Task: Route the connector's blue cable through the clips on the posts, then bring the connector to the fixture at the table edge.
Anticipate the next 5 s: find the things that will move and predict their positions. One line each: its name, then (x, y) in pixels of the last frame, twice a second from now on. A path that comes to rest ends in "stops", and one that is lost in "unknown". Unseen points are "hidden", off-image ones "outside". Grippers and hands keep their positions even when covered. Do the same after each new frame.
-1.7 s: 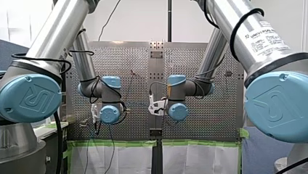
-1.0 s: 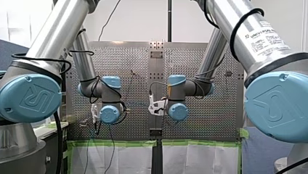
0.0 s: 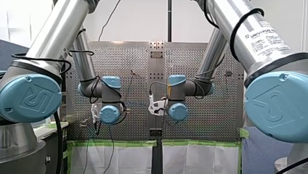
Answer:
robot's left gripper: (121, 106) (121, 106) (121, 106) (121, 106) (121, 106) (121, 106) (121, 106) (121, 106) (121, 106) (120, 112) (120, 112)

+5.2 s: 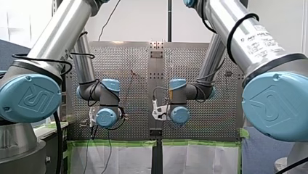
blue cable with connector: (109, 129) (111, 129) (111, 125) (111, 117) (112, 110) (111, 107) (109, 105) (111, 105) (115, 106) (114, 106) (118, 106)
robot's left gripper: (120, 112) (120, 112) (124, 102) (119, 91) (118, 79) (115, 78) (113, 73) (117, 74) (120, 75) stops
robot's right gripper: (170, 109) (172, 125) (166, 114) (164, 94) (165, 82) (163, 76) (163, 73) (165, 74) (167, 74) stops

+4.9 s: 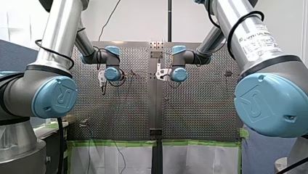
blue cable with connector: (118, 106) (120, 106) (123, 105) (126, 105) stops
robot's left gripper: (121, 76) (123, 75) (125, 74) (128, 72) (129, 72) (131, 72) (139, 71) (147, 69) (152, 72) (144, 72) (139, 75)

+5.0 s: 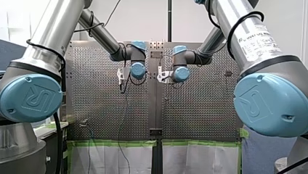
blue cable with connector: (127, 105) (126, 105) (126, 105) (126, 105) (126, 105) (124, 106) (122, 107) (120, 109) (120, 110) (121, 112) (122, 112)
robot's left gripper: (139, 75) (139, 73) (140, 74) (139, 75) (139, 74) (140, 75) (141, 79) (143, 86) (143, 90) (145, 93) (149, 100)
robot's right gripper: (170, 80) (171, 80) (172, 80) (172, 80) (172, 80) (174, 82) (176, 85) (176, 88) (178, 92) (179, 97) (182, 98)

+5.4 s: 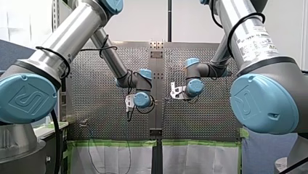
robot's left gripper: (150, 101) (155, 101) (157, 103) (158, 102) (157, 101) (158, 101) (159, 102) (158, 101) (158, 102) (161, 103) (163, 102)
robot's right gripper: (186, 96) (187, 97) (189, 97) (190, 97) (192, 96) stops

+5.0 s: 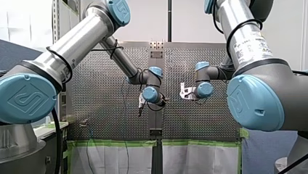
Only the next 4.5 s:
robot's left gripper: (163, 102) (164, 100) (166, 99) (169, 99) (170, 96) (171, 100) (166, 93) (163, 85) (158, 80) (154, 85)
robot's right gripper: (193, 96) (194, 96) (193, 96) (193, 96) (197, 95) (202, 95) stops

